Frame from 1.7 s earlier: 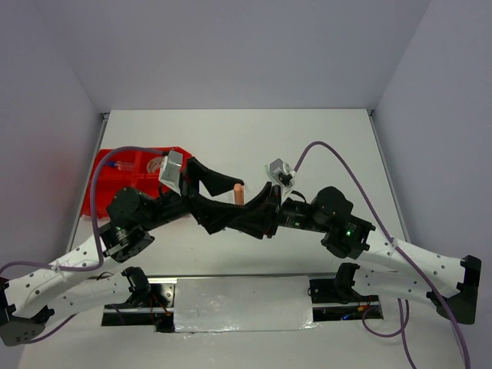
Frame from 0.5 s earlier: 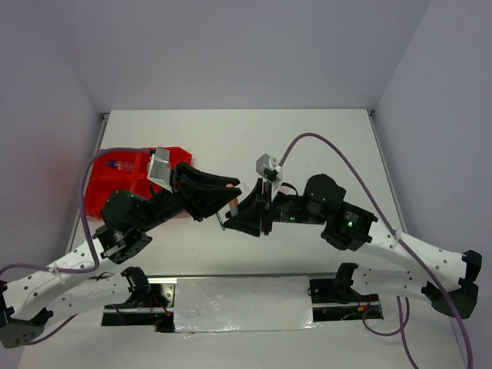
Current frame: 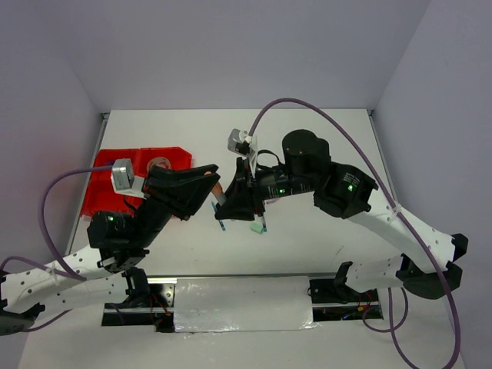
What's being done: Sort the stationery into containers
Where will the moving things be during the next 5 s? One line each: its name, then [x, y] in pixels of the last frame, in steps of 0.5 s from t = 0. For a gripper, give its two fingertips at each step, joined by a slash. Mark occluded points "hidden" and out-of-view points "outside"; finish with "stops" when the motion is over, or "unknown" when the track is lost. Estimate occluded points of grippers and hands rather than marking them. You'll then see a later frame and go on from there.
orange highlighter: [218, 189] [222, 197] [221, 201] [197, 199] [159, 177] [157, 191] [157, 192] [160, 192] [161, 192] hidden hidden
robot's left gripper: [227, 176]/[228, 182] [231, 187]/[236, 192] [230, 196]/[235, 200] [196, 187]/[203, 186] [149, 171]/[153, 165] [146, 189]/[149, 183] [144, 191]/[149, 178] [140, 183]/[153, 160] [150, 179]/[174, 169] [154, 194]/[179, 191] [154, 194]/[179, 191]
robot's right gripper: [215, 212]/[216, 204] [216, 226]/[217, 220] [215, 221]/[216, 214] [220, 211]/[233, 190] [251, 205]/[270, 189] [255, 211]/[273, 196] [249, 218]/[266, 201] [246, 219]/[264, 204] [263, 197]/[288, 195] [271, 179]/[296, 183] [272, 208]/[285, 188]

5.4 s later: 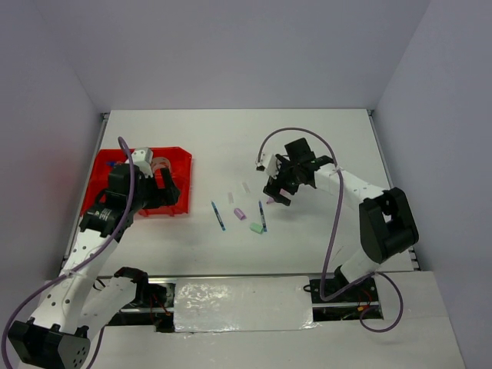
pink highlighter: [278, 195] [278, 195] [277, 195] [273, 197] [267, 198] [264, 197] [263, 196] [266, 191] [280, 178] [298, 183] [300, 190]
robot's left gripper: [153, 194]/[178, 191] [152, 193]/[178, 191] [152, 193]/[178, 191] [152, 193]/[178, 191] [153, 193]/[178, 191] [154, 193]/[179, 191] [154, 194]/[179, 192] [153, 194]/[178, 192] [192, 194]/[218, 188] [222, 210]/[242, 198] [230, 215]/[242, 207]
robot's right gripper: [276, 201]/[283, 179] [282, 200]/[288, 180] [280, 199]/[285, 180] [277, 209]/[282, 191] [275, 211]/[280, 196] [273, 208]/[277, 195] [270, 204]/[272, 200] [262, 195]/[264, 189] [272, 171]/[278, 169] [301, 189]/[307, 188] [298, 197]/[304, 196]

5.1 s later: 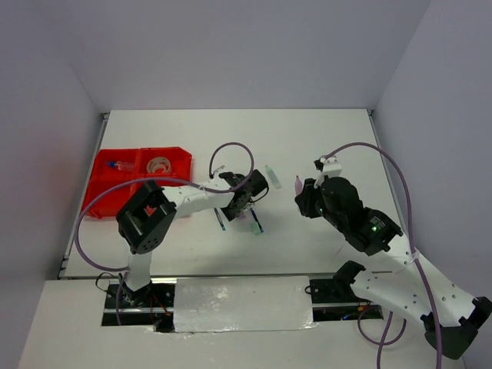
pink highlighter: [299, 191] [297, 195] [292, 201] [258, 223] [245, 222] [243, 215] [242, 211] [242, 208] [241, 202] [237, 195] [233, 196]
purple highlighter cap: [240, 214] [240, 214] [232, 220] [238, 181] [240, 183] [238, 185] [239, 187] [239, 186] [239, 183] [235, 176] [229, 178]
robot's left gripper: [231, 215]/[243, 207] [236, 218]/[242, 214] [233, 218]/[239, 215] [239, 181]/[243, 181] [245, 186]/[248, 189] [239, 187]/[242, 189] [239, 188]/[243, 189] [240, 189]/[244, 190] [238, 183]/[242, 185] [235, 178]/[241, 180] [236, 185]/[242, 188]
robot's right gripper: [297, 198]/[303, 197] [294, 202]/[300, 200] [289, 208]/[294, 206] [255, 230]/[258, 228] [242, 229]/[244, 226] [241, 220]/[244, 218] [241, 217]/[245, 215] [240, 213]/[244, 210] [238, 203]/[243, 200] [235, 199]/[240, 195] [231, 201]/[235, 196]

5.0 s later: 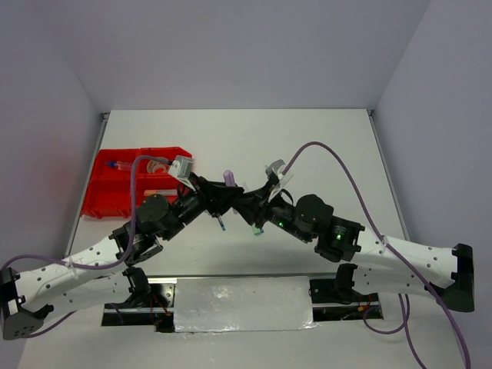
pink highlighter: [233, 196] [231, 197] [236, 210] [236, 221] [232, 217] [233, 211] [233, 206] [229, 203] [223, 202] [221, 203] [216, 203]
purple highlighter cap: [229, 178] [227, 178] [232, 193] [233, 206] [231, 204] [231, 197] hidden hidden hidden [217, 184] [210, 183]
robot's left gripper: [236, 185]/[243, 188] [236, 186]/[240, 188] [245, 201]/[247, 207] [249, 223]/[247, 230] [248, 195]/[252, 224] [230, 175]/[245, 192] [237, 184]/[240, 190] [238, 180]/[241, 185] [228, 178]/[230, 183] [230, 187]/[237, 194] [223, 196]/[226, 199]
robot's right gripper: [231, 201]/[235, 196] [229, 203]/[235, 196] [230, 234]/[236, 212] [231, 237]/[231, 235] [227, 228]/[228, 224] [230, 219]/[231, 214] [229, 219]/[231, 215] [230, 212]/[232, 208] [218, 211]/[219, 207] [220, 209]/[221, 205] [217, 217]/[217, 213]

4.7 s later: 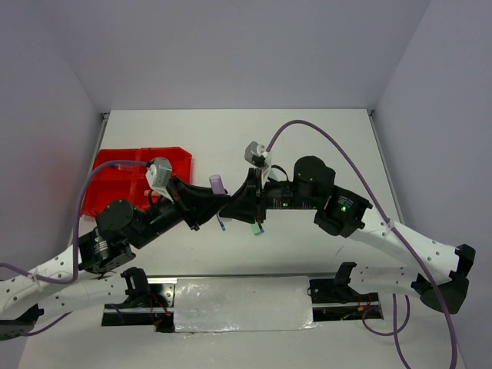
pink highlighter: [221, 204] [213, 202] hidden [159, 191] [163, 198] [166, 202] stops
purple highlighter cap: [217, 184] [207, 183] hidden hidden hidden hidden hidden hidden hidden hidden hidden
green highlighter: [273, 176] [273, 176] [273, 176] [273, 176] [273, 176] [273, 176] [273, 176] [273, 176] [273, 176] [282, 177] [295, 179]
robot's left gripper: [229, 193]/[230, 194] [216, 191]/[221, 192] [164, 175]/[168, 171] [146, 186]/[149, 181] [152, 198]/[159, 184] [150, 191]/[164, 169] [150, 189]/[174, 182] [151, 196]/[176, 192] [151, 196]/[176, 192] [153, 196]/[177, 193] [176, 197]/[202, 196]
robot's right gripper: [220, 211]/[220, 207] [218, 219]/[220, 205] [230, 208]/[245, 190] [244, 209]/[261, 191] [251, 210]/[271, 196] [255, 194]/[279, 188] [264, 170]/[285, 164] [266, 177]/[279, 173] [272, 183]/[280, 181] [273, 180]/[276, 179] [279, 170]/[285, 169]

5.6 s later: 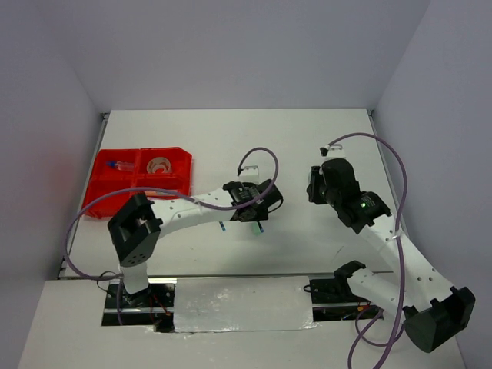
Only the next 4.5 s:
green highlighter: [311, 181] [311, 182] [309, 183] [307, 184] [301, 189] [281, 210] [261, 227] [249, 229] [237, 232] [239, 235]
green highlighter cap: [256, 229] [256, 229] [256, 229] hidden hidden [235, 198] [235, 199] [234, 201] [234, 203] [235, 210]
robot's left gripper: [238, 214]/[258, 213] [241, 223]/[258, 222] [244, 226]/[260, 226] [246, 230]/[255, 230] [241, 231]/[249, 231] [239, 200]/[246, 200] [239, 198]/[242, 202] [237, 203]/[238, 209] [237, 203]/[239, 209] [239, 209]/[239, 216]
robot's right gripper: [309, 190]/[315, 189] [310, 191]/[316, 190] [308, 192]/[314, 191] [306, 192]/[312, 191] [301, 197]/[307, 196] [277, 212]/[281, 209] [247, 252]/[246, 248] [236, 243]/[236, 238] [233, 240]/[233, 235] [238, 243]/[238, 237]

